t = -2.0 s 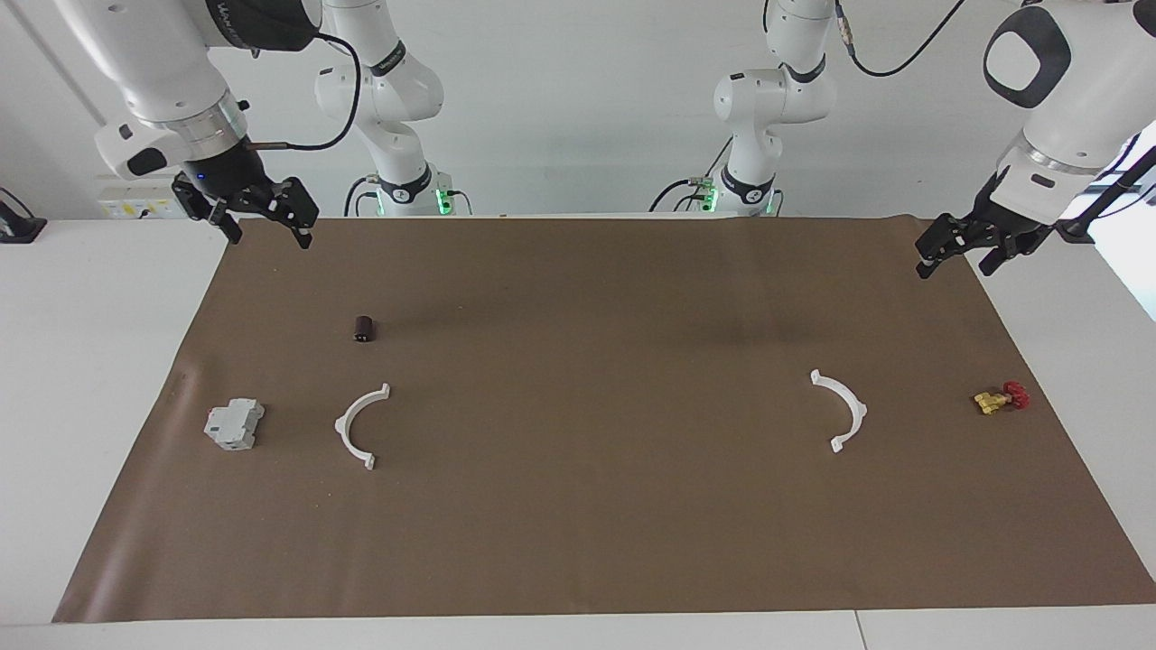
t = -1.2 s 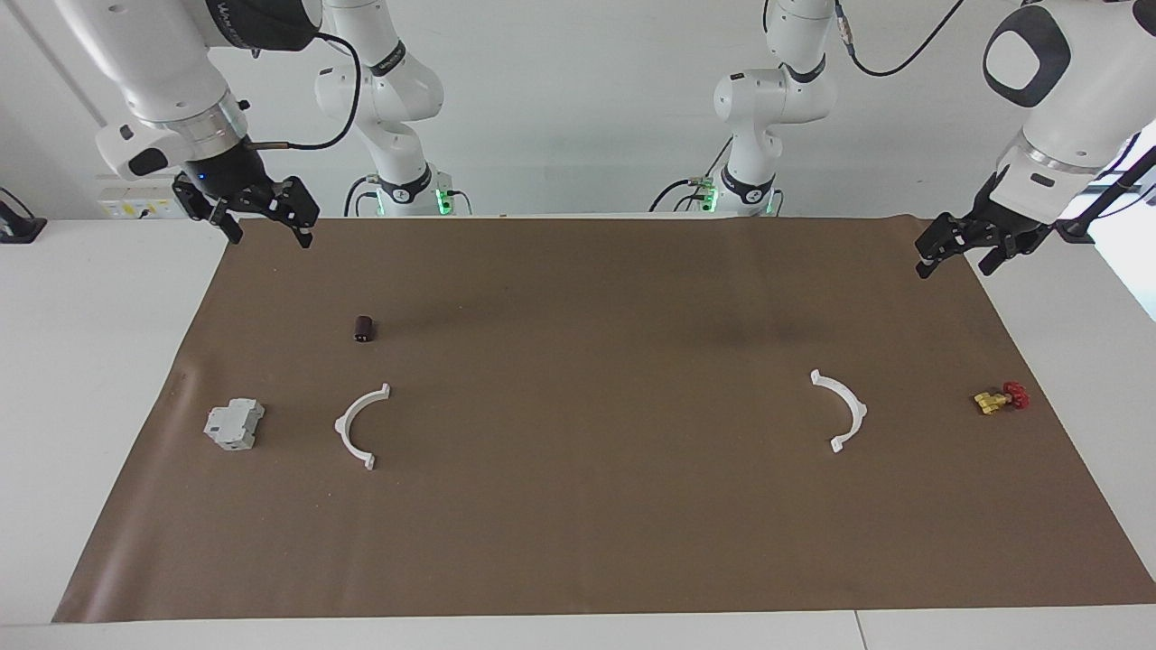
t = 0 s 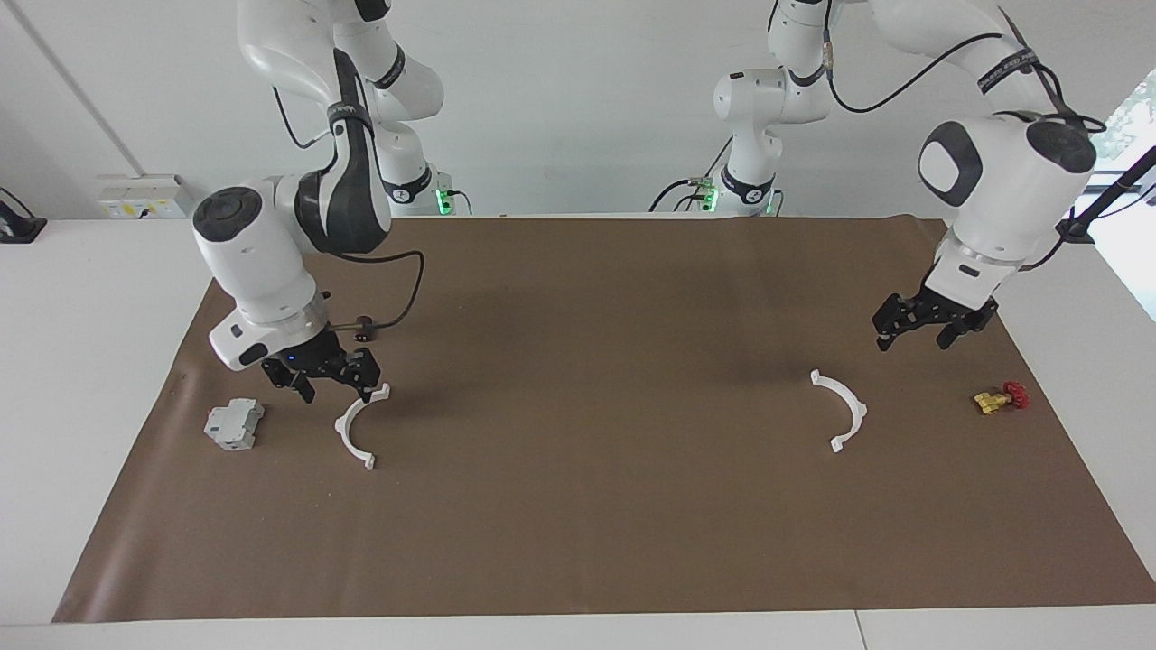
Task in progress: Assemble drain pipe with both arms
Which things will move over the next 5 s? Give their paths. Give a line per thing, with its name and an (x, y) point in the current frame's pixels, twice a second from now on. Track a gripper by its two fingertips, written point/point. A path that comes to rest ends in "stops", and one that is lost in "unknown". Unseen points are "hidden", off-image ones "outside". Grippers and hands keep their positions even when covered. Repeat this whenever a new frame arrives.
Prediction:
white half-ring pipe clamp: (359, 424) (359, 424) (359, 424) (359, 424) (366, 423) (454, 401) (568, 388) (600, 387) (601, 395) stops
white half-ring pipe clamp: (842, 408) (842, 408) (842, 409) (844, 413) (845, 412) (859, 395) (865, 386) (865, 386) (865, 386) (864, 386) (828, 391)
robot's left gripper: (872, 369)/(925, 366) (851, 406)/(900, 404) (841, 417)/(883, 415) (857, 418)/(868, 418) (867, 414)/(878, 413) (877, 398)/(889, 397) (882, 391)/(894, 390) (882, 391)/(894, 390) (881, 392)/(893, 390) (879, 392)/(891, 391) (828, 400)/(841, 400)
robot's right gripper: (315, 416)/(364, 414) (327, 430)/(363, 428) (329, 430)/(364, 427) (324, 429)/(356, 426) (338, 429)/(349, 427) (431, 404)/(442, 404) (556, 389)/(567, 390) (582, 393)/(593, 394) (580, 404)/(591, 404) (559, 402)/(605, 400) (371, 346)/(435, 346)

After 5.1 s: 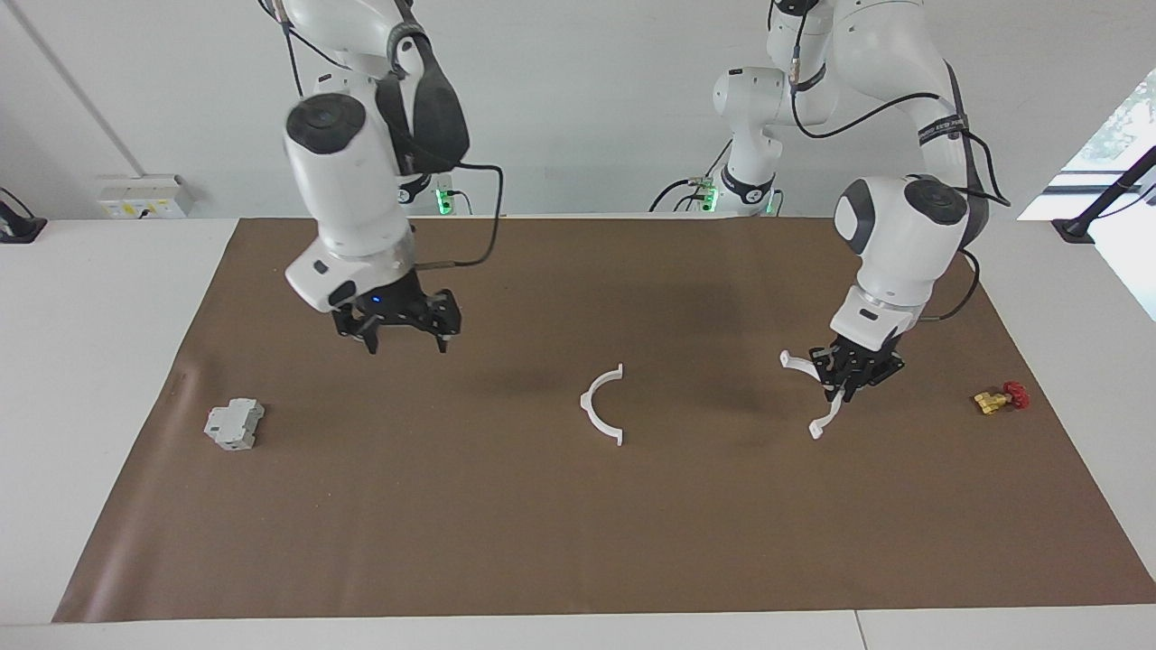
white half-ring pipe clamp: (816, 392) (697, 422) (665, 419) (648, 408) (641, 403) stops
robot's left gripper: (798, 405)/(811, 405) (708, 430)/(721, 430) (674, 427)/(686, 427) (660, 417)/(672, 417) (652, 412)/(663, 413) (649, 411)/(661, 412) (650, 409)/(661, 410) (637, 407)/(673, 409) (652, 407)/(701, 408) (771, 400)/(825, 394) (859, 359)/(914, 354)
robot's right gripper: (322, 316)/(388, 317) (265, 268)/(331, 272) (276, 254)/(341, 258) (265, 246)/(329, 251) (267, 252)/(331, 257) (264, 251)/(329, 256) (264, 252)/(329, 257) (264, 251)/(328, 256) (241, 237)/(306, 244) (232, 240)/(295, 248) (226, 240)/(288, 249)

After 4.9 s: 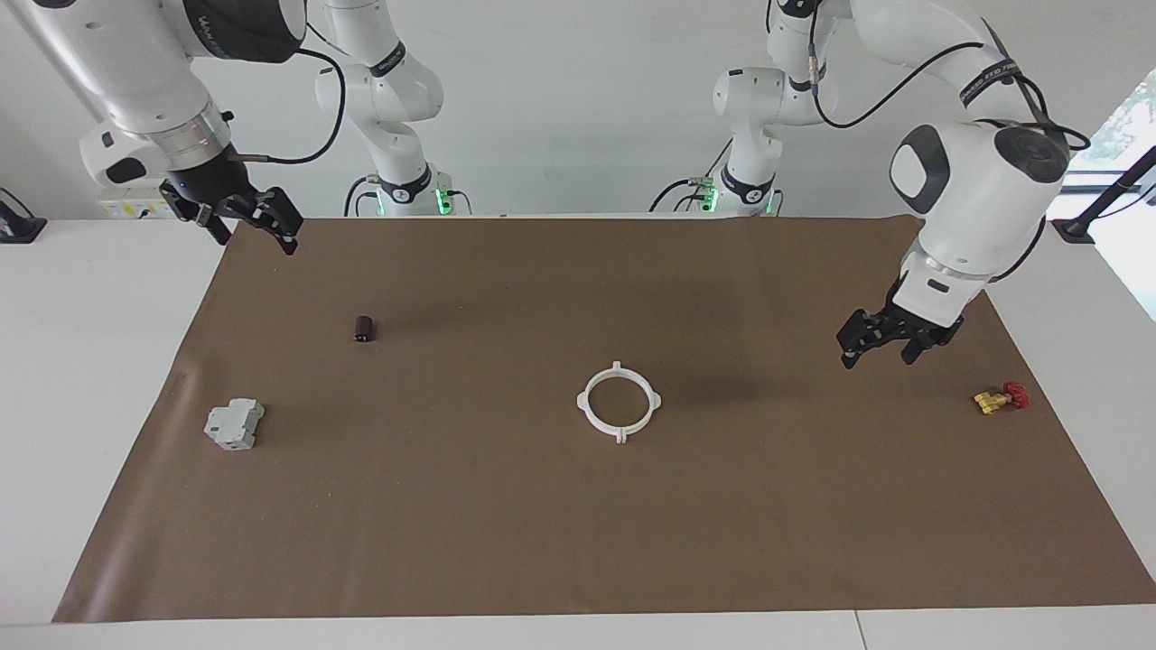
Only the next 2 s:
robot's left gripper: (851, 364)/(906, 360) (913, 313)/(968, 307) (938, 292)/(995, 287) (933, 292)/(990, 287) (933, 279)/(989, 275)

